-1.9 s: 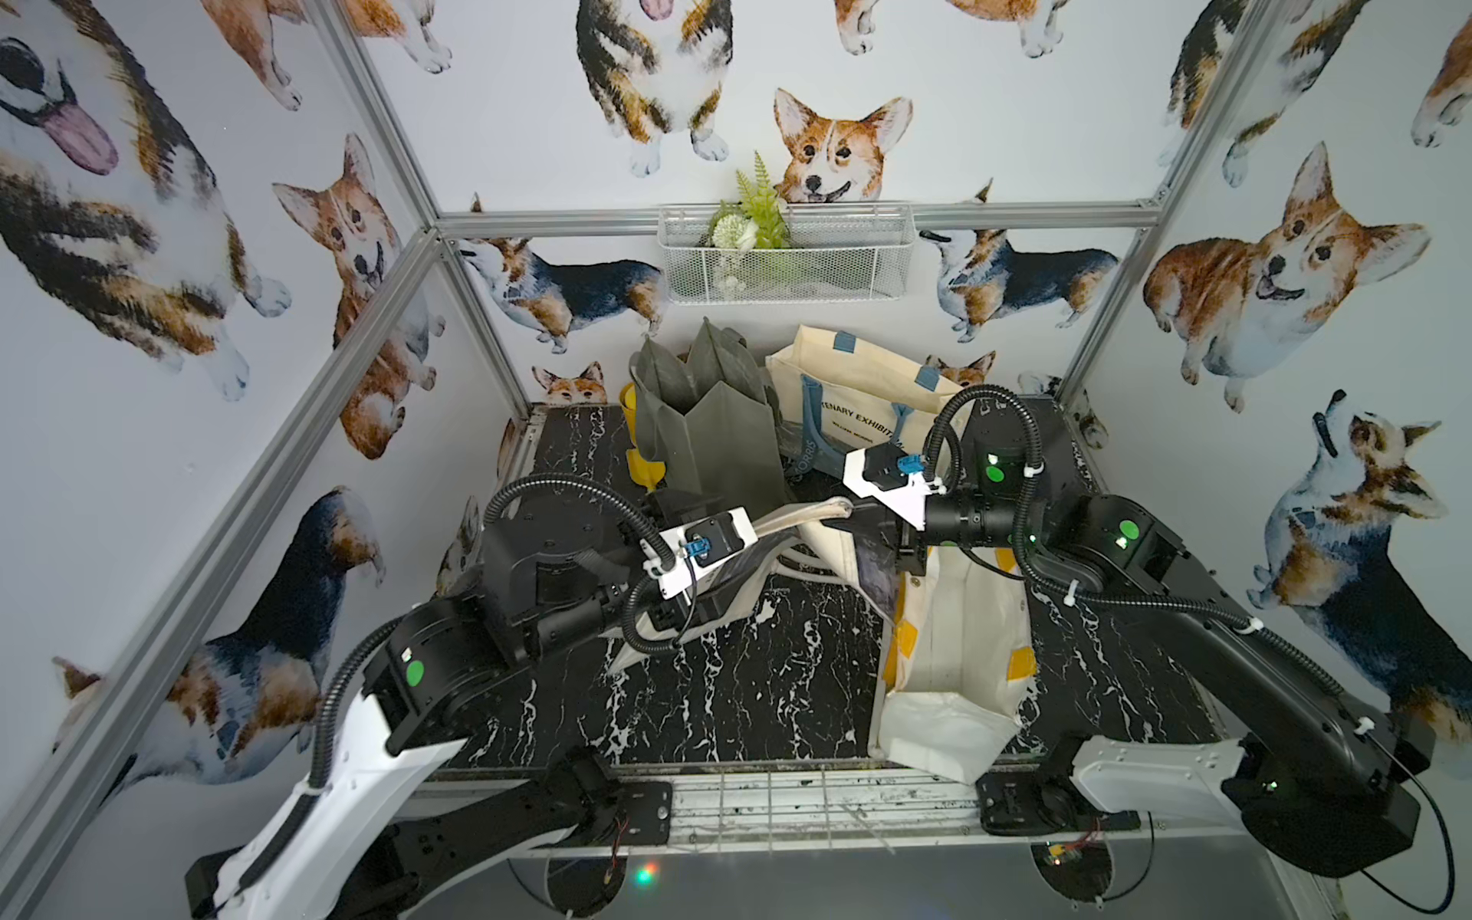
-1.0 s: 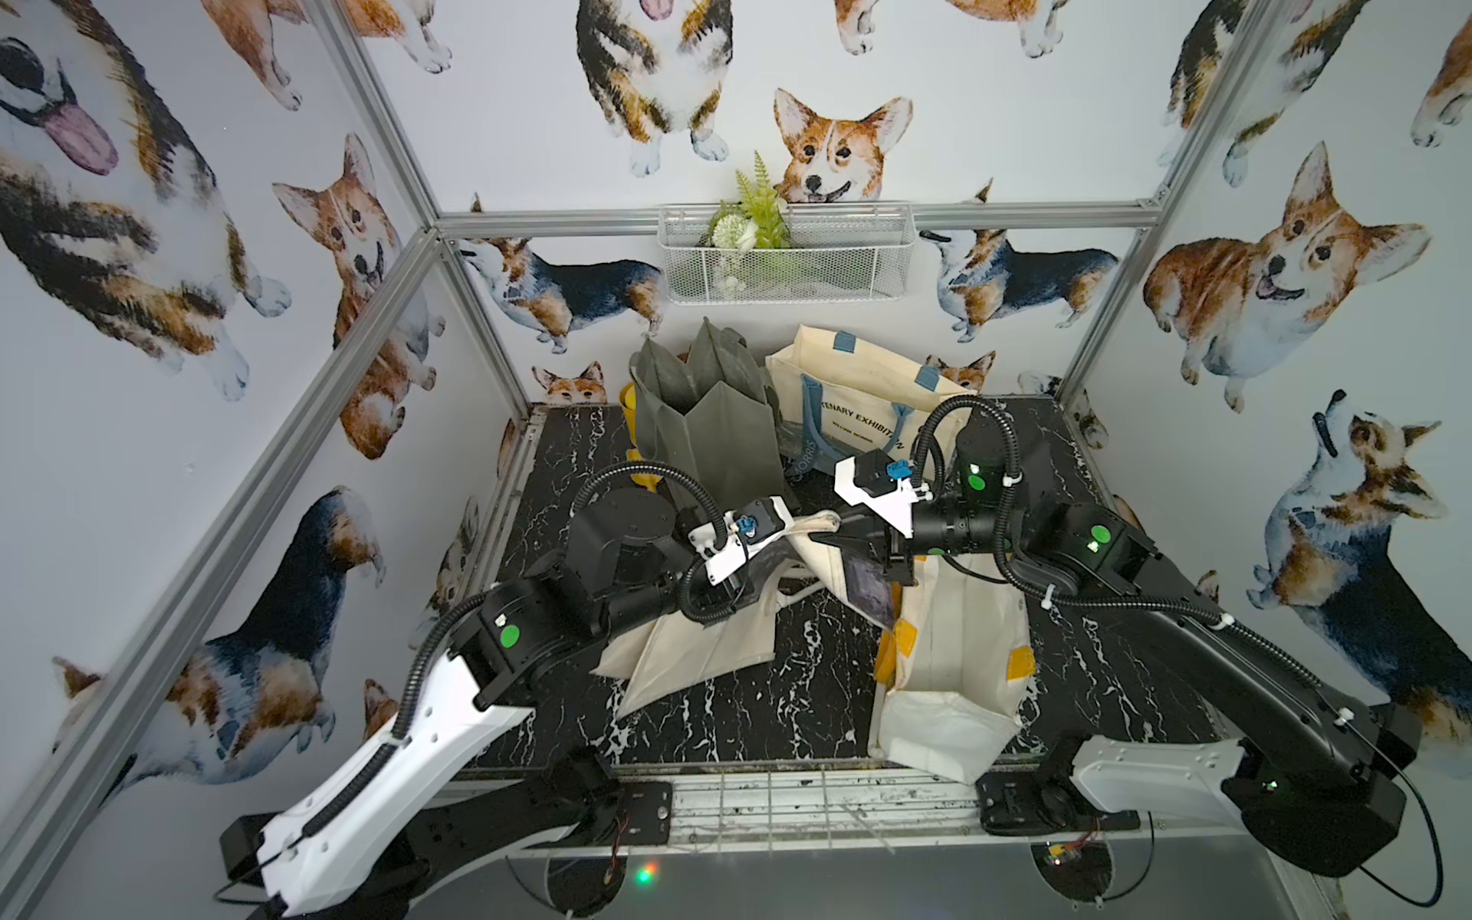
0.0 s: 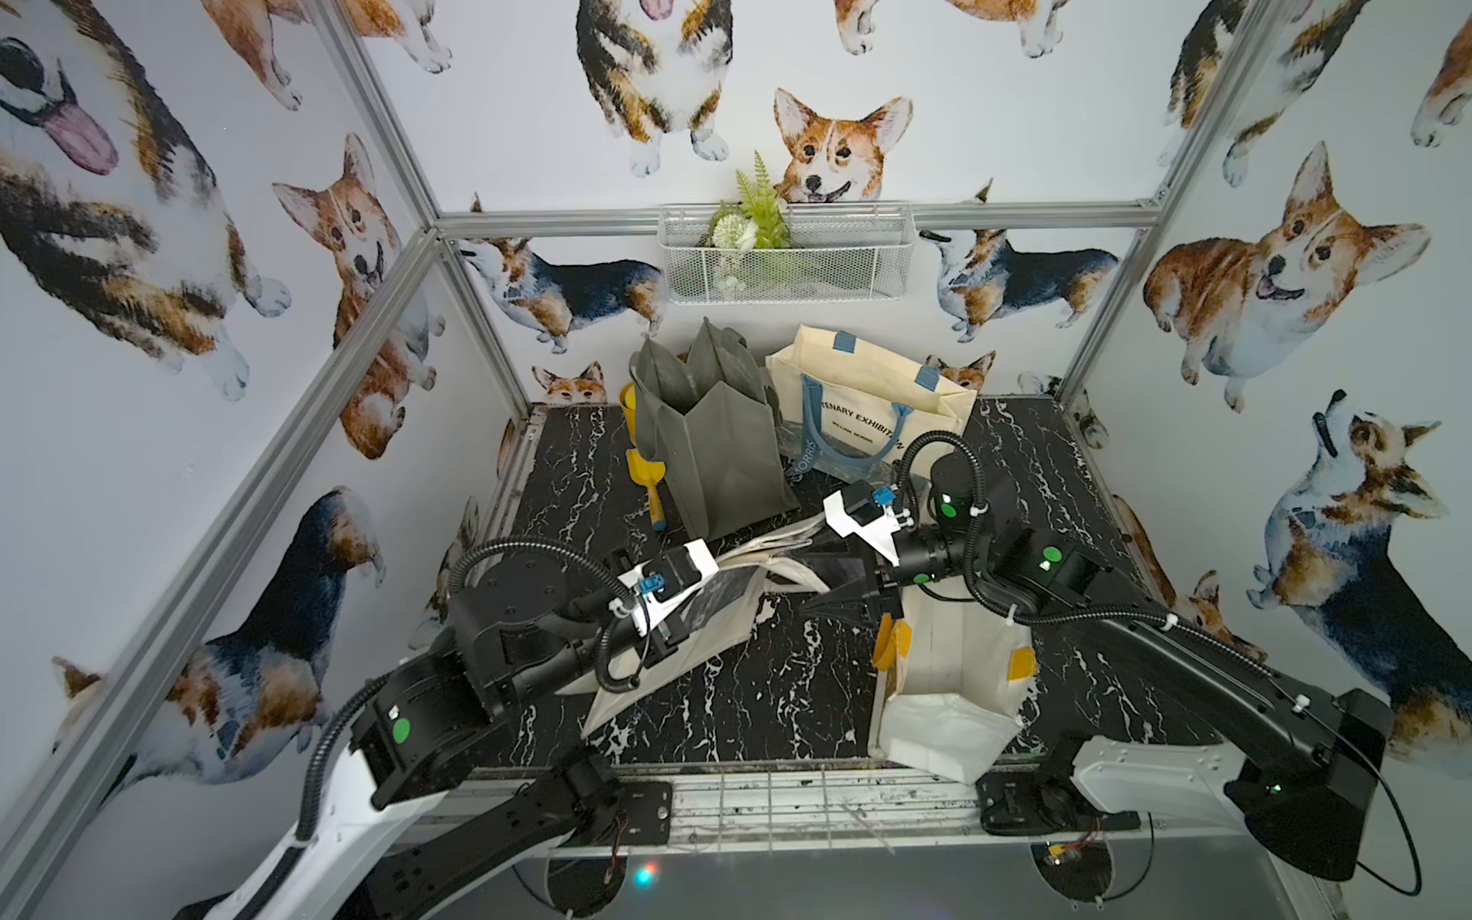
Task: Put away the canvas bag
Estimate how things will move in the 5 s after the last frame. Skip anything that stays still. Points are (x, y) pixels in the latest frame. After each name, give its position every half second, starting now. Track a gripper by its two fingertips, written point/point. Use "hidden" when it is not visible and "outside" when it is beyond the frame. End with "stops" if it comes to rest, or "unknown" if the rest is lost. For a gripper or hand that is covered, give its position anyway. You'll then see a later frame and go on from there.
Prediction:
cream Monet-print canvas bag: (725, 609) (731, 621) (729, 623) (735, 622) (743, 614) (738, 565) (747, 517) (746, 540) (741, 581) (755, 604) (758, 614)
robot's left gripper: (727, 554)/(729, 557) (721, 573)/(722, 575) (729, 576)/(730, 579) (735, 576)/(736, 579) (710, 551)/(735, 606) (704, 554)/(706, 557) (693, 499)/(694, 501) (751, 594)/(751, 595) (737, 605)/(737, 606) (765, 646)/(765, 648) (756, 655)/(761, 697)
robot's right gripper: (801, 605)/(795, 553) (827, 585)/(840, 505) (828, 576)/(837, 494) (826, 569)/(824, 505) (832, 534)/(832, 529) (813, 491)/(813, 486) (792, 477)/(801, 445) (833, 521)/(852, 481) (867, 526)/(897, 484) (908, 499)/(946, 460) (906, 515)/(941, 475)

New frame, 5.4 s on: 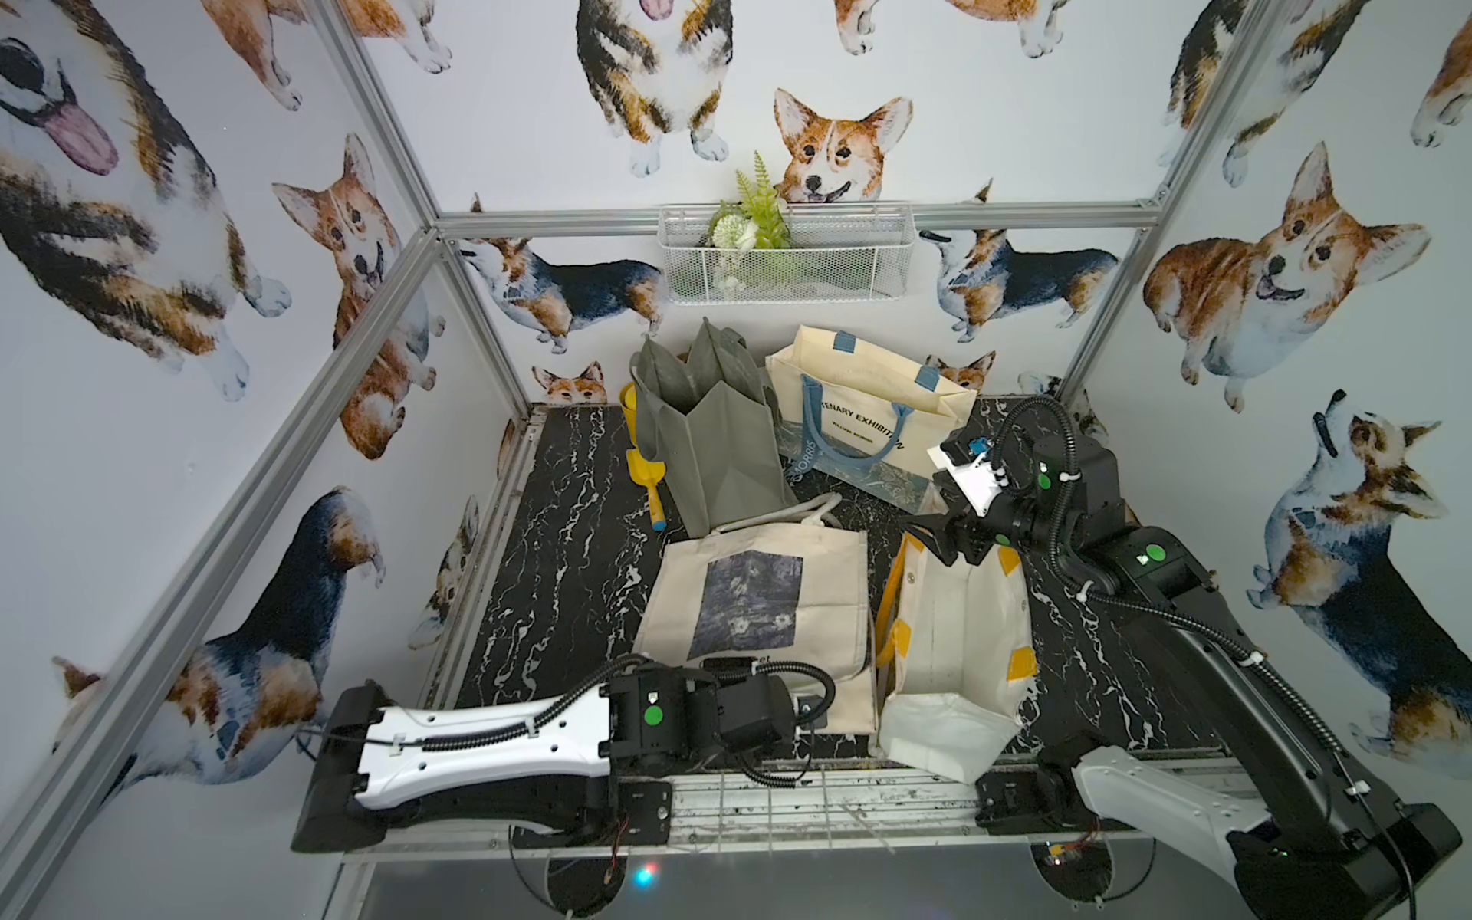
cream Monet-print canvas bag: (757, 621) (758, 612) (761, 609) (764, 626) (766, 626) (766, 626) (766, 626) (752, 630) (719, 643) (693, 651) (697, 655)
robot's left gripper: (757, 671)/(759, 729) (757, 665)/(761, 726) (773, 644)/(786, 693) (772, 651)/(798, 699) (694, 578)/(742, 589) (650, 581)/(702, 576) (671, 574)/(702, 569) (649, 560)/(650, 560) (621, 571)/(622, 571) (589, 610)/(606, 596) (593, 580)/(623, 562)
robot's right gripper: (901, 519)/(934, 480) (878, 516)/(911, 479) (876, 524)/(911, 491) (877, 532)/(912, 499) (838, 553)/(873, 518) (783, 586)/(820, 553) (773, 584)/(810, 551) (768, 583)/(806, 550) (760, 590)/(796, 557) (762, 599)/(801, 569) (763, 582)/(803, 556)

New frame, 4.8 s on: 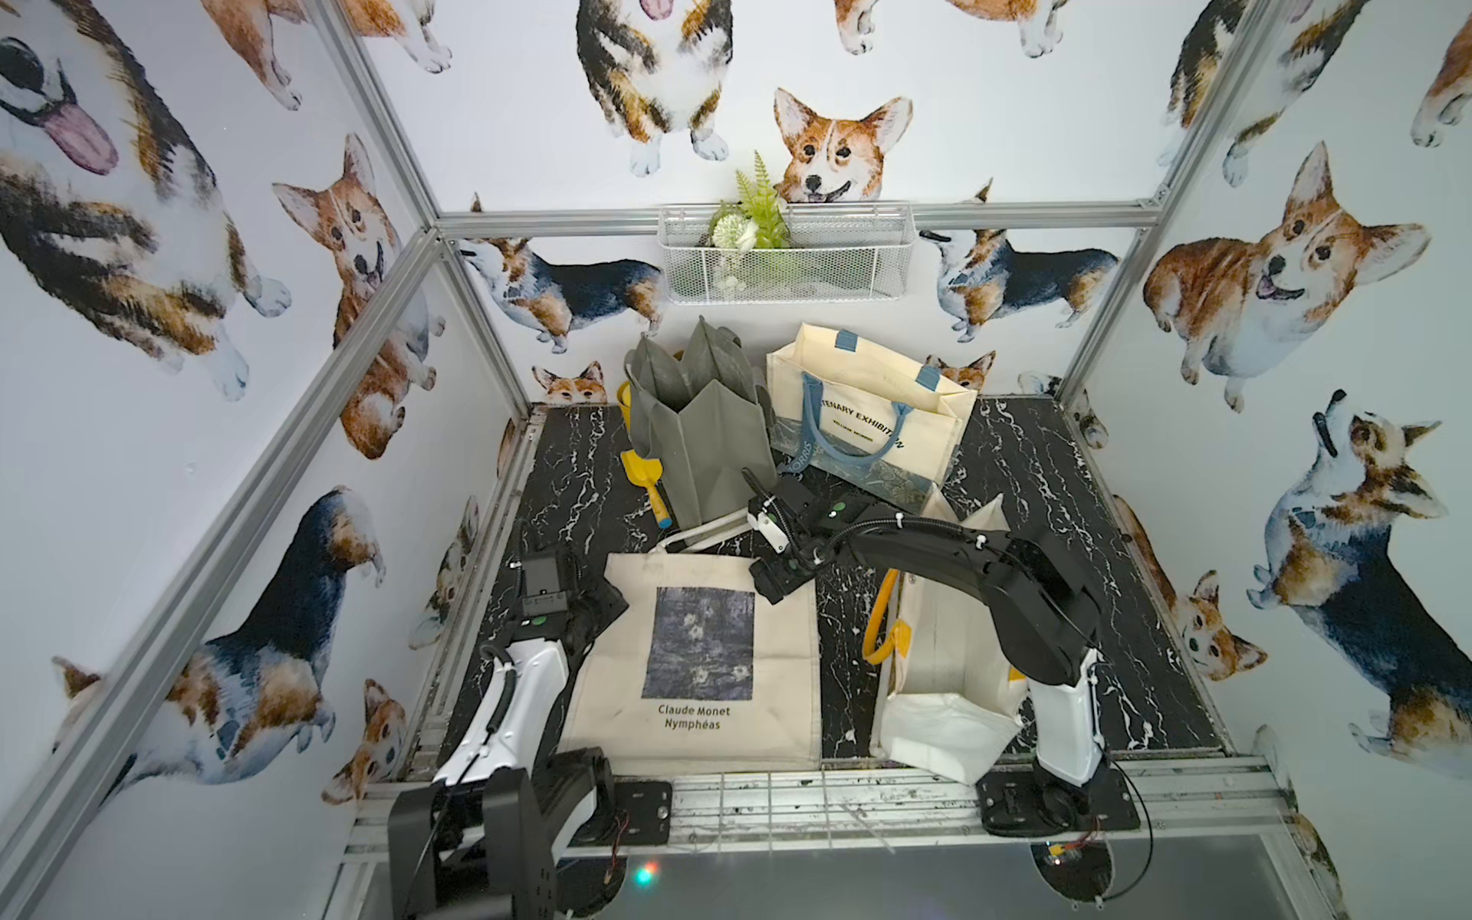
cream Monet-print canvas bag: (697, 655) (697, 655) (699, 655) (701, 657) (702, 658) (705, 658) (710, 656) (713, 650) (717, 645) (726, 642) (731, 644)
robot's left gripper: (595, 611)/(619, 591) (659, 583)/(694, 577) (663, 525)/(704, 527) (670, 554)/(707, 559) (696, 563)/(702, 564) (698, 559)/(698, 559) (684, 542)/(693, 544) (720, 578)/(730, 582) (737, 587)/(745, 589) (758, 590)/(765, 591) (764, 579)/(770, 578)
robot's right gripper: (761, 588)/(799, 561) (767, 561)/(810, 539) (770, 527)/(817, 526) (773, 535)/(821, 538) (789, 537)/(807, 537) (803, 540)/(807, 540) (797, 517)/(802, 517) (778, 475)/(782, 473) (761, 452)/(800, 425) (784, 449)/(835, 419) (803, 447)/(858, 422)

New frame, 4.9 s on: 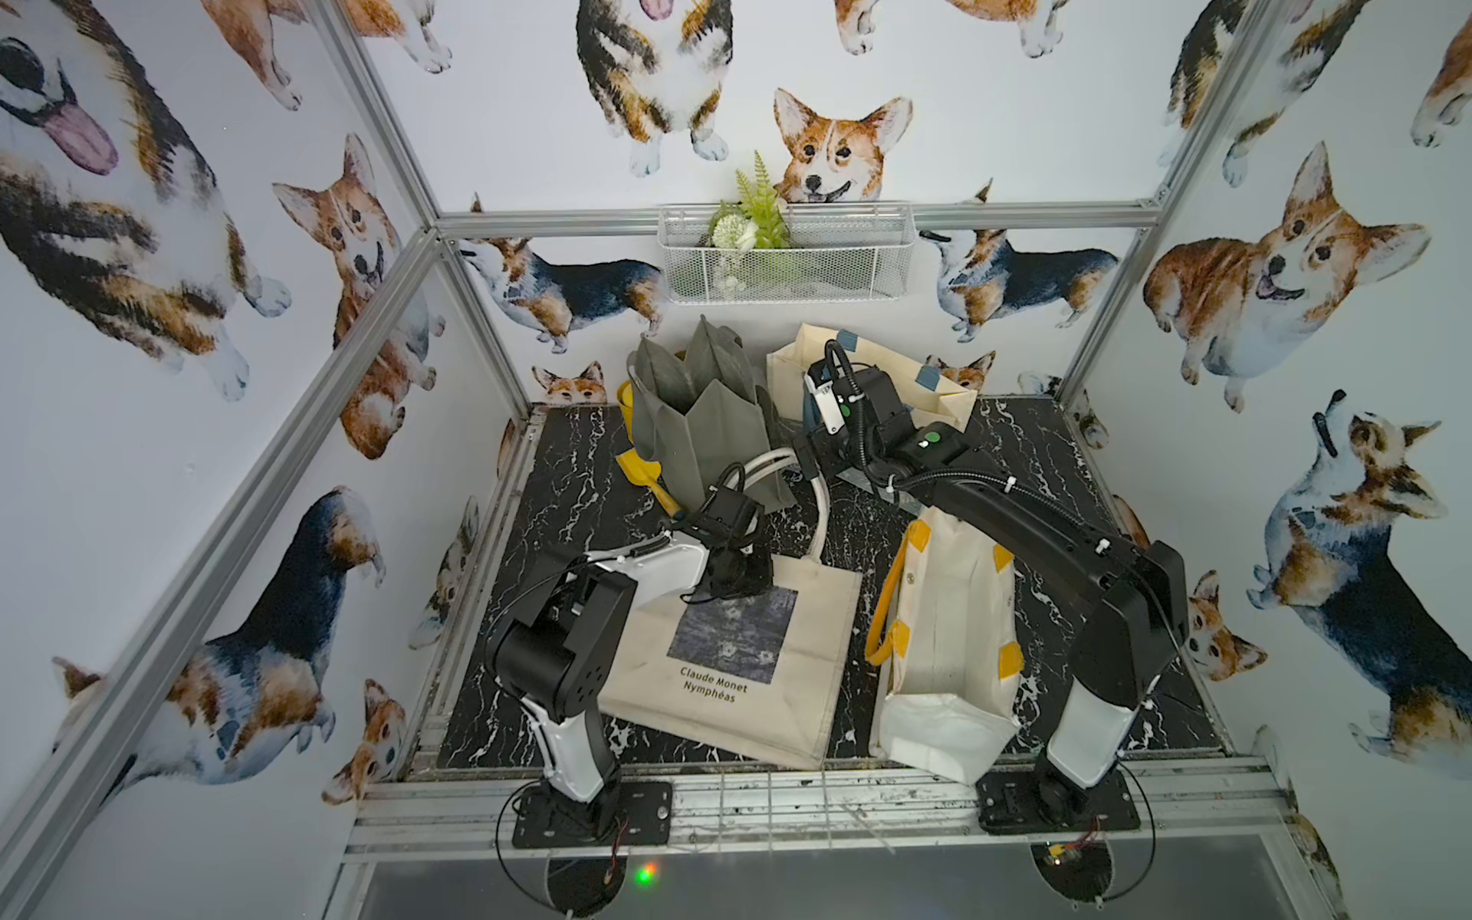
robot's left gripper: (764, 584)/(770, 583) (752, 557)/(774, 565) (775, 661)/(798, 683) (798, 667)/(813, 672) (794, 625)/(818, 629) (681, 551)/(722, 554) (674, 533)/(711, 537) (700, 543)/(702, 543) (646, 556)/(647, 555) (631, 569)/(631, 568) (628, 564)/(640, 552)
robot's right gripper: (798, 444)/(851, 418) (840, 507)/(897, 487) (856, 500)/(916, 482) (898, 488)/(963, 478) (917, 491)/(982, 485) (911, 519)/(973, 513) (918, 511)/(980, 506) (914, 511)/(975, 507) (911, 510)/(972, 505) (905, 503)/(965, 497) (925, 495)/(990, 490)

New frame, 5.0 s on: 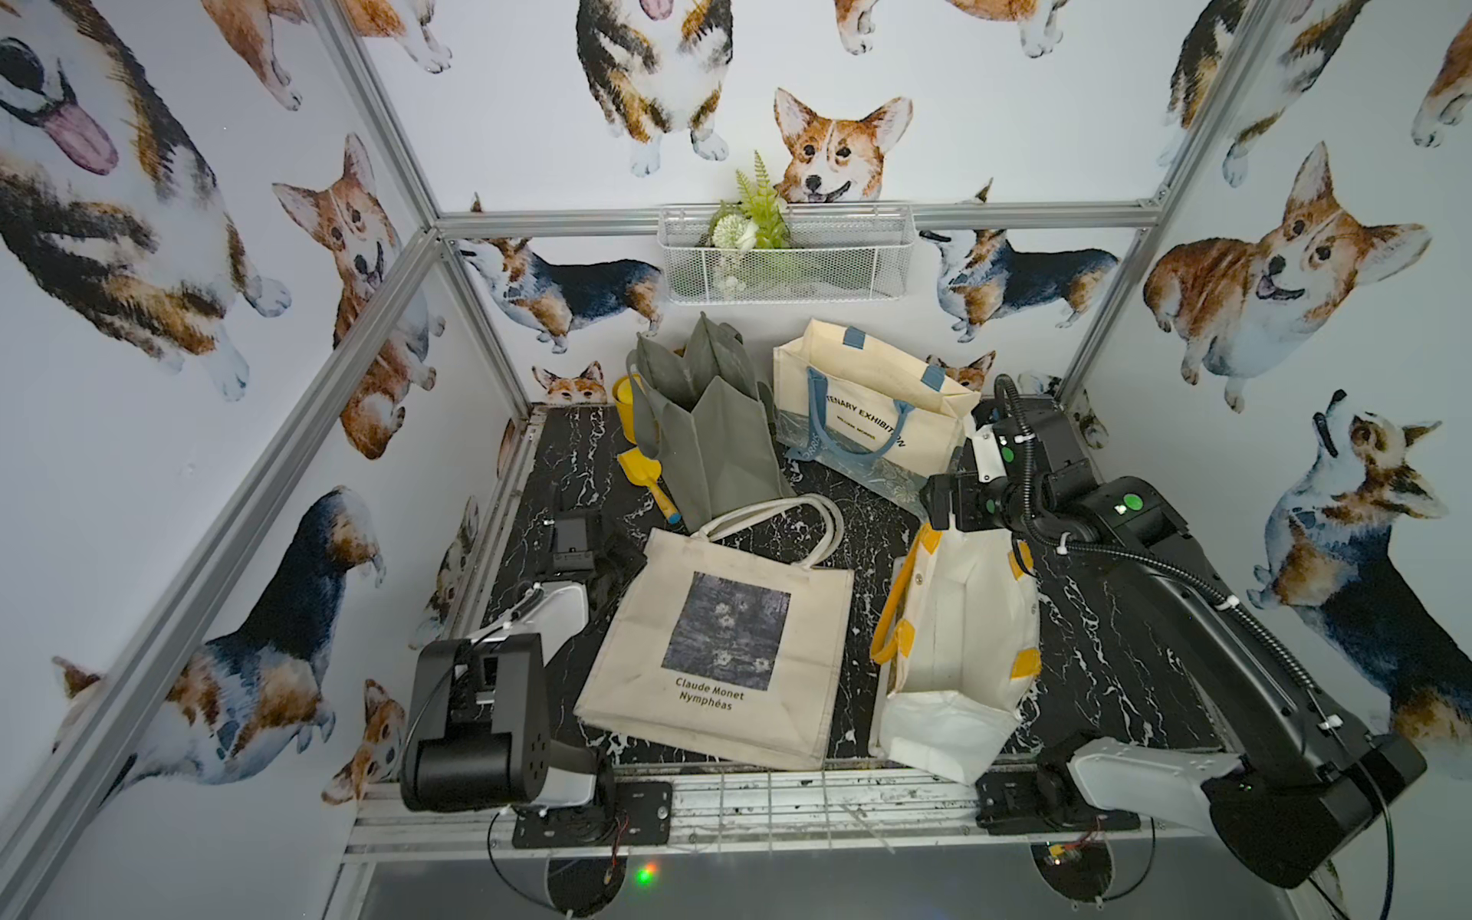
white bag with yellow handles: (954, 649) (954, 644) (954, 644) (954, 644) (954, 644) (954, 644) (954, 644) (956, 640) (940, 630) (935, 613) (938, 594)
robot's left gripper: (628, 564)/(640, 552) (646, 537)/(680, 530) (716, 516)/(753, 528) (821, 547)/(849, 579) (856, 577)/(877, 615) (858, 614)/(875, 660) (874, 640)/(884, 691) (896, 641)/(904, 692) (860, 653)/(867, 711) (888, 655)/(892, 716) (918, 629)/(919, 633)
robot's right gripper: (925, 495)/(989, 490) (972, 519)/(1043, 519) (1004, 551)/(1080, 559) (999, 582)/(1072, 593) (991, 588)/(1052, 598) (993, 594)/(1029, 600) (1001, 614)/(1075, 630) (990, 608)/(1021, 616) (978, 597)/(981, 598) (961, 574)/(964, 576) (956, 560)/(959, 561)

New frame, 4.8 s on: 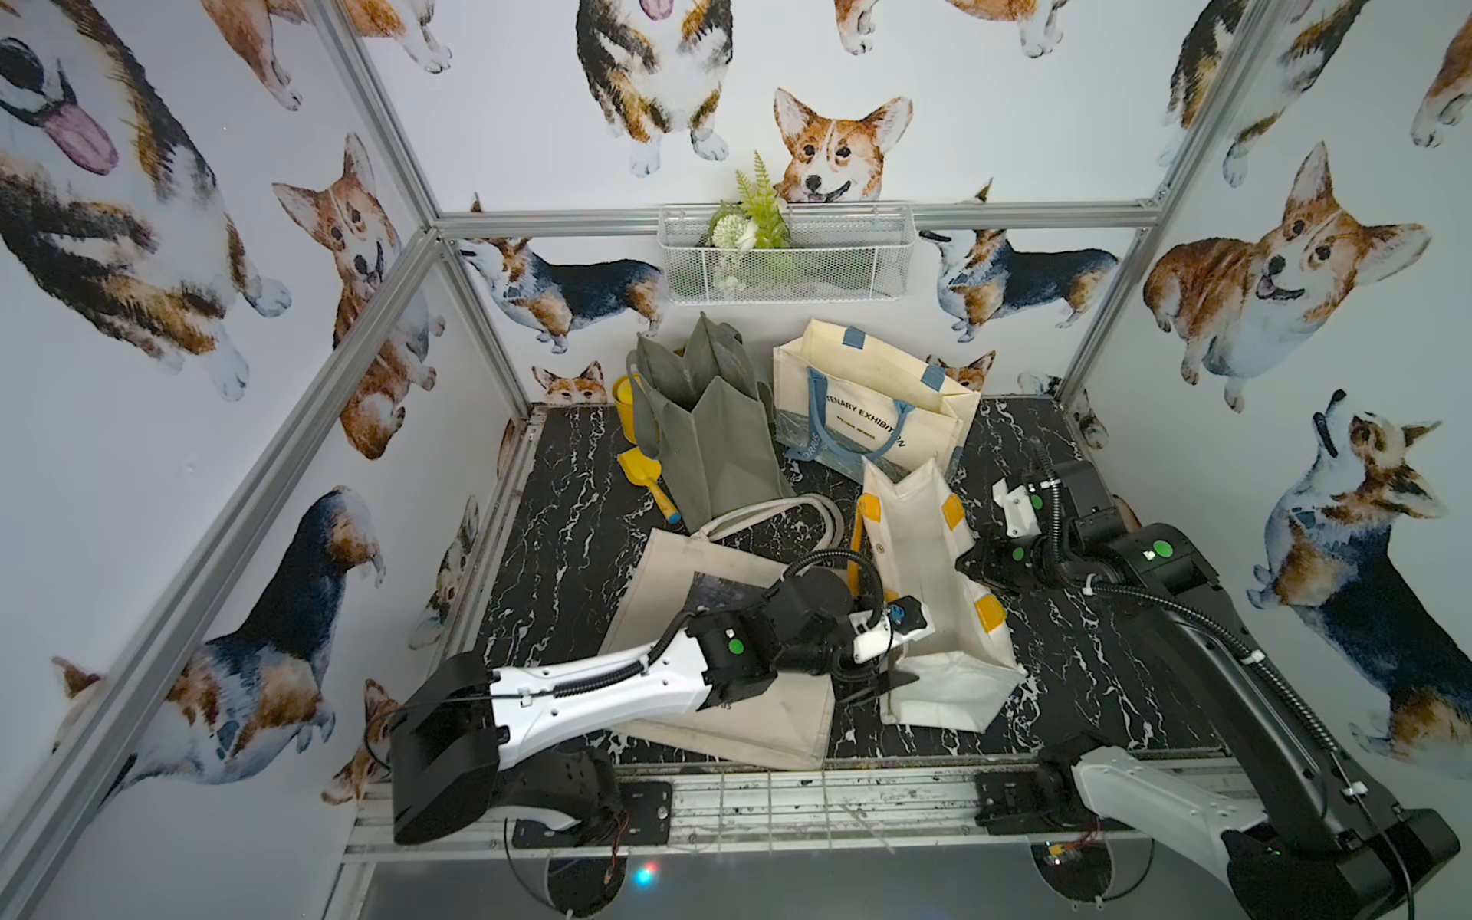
white bag with yellow handles: (934, 603) (945, 582) (934, 563) (939, 553) (951, 541) (952, 530) (937, 529) (926, 535) (925, 537) (912, 573) (908, 605)
robot's left gripper: (904, 626)/(915, 674) (913, 595)/(914, 598) (889, 561)/(890, 564) (889, 537)/(890, 539) (904, 518)/(906, 520) (914, 508)/(916, 509) (911, 509)/(933, 526) (919, 508)/(942, 523) (922, 518)/(923, 518) (886, 542)/(889, 545) (853, 566)/(854, 569)
robot's right gripper: (958, 566)/(961, 567) (956, 543)/(987, 553) (983, 560)/(1043, 567) (994, 604)/(1045, 606) (955, 603)/(993, 597) (971, 568)/(983, 567) (941, 567)/(944, 567) (903, 579)/(924, 570) (889, 584)/(913, 571) (936, 586)/(978, 553) (937, 605)/(978, 535)

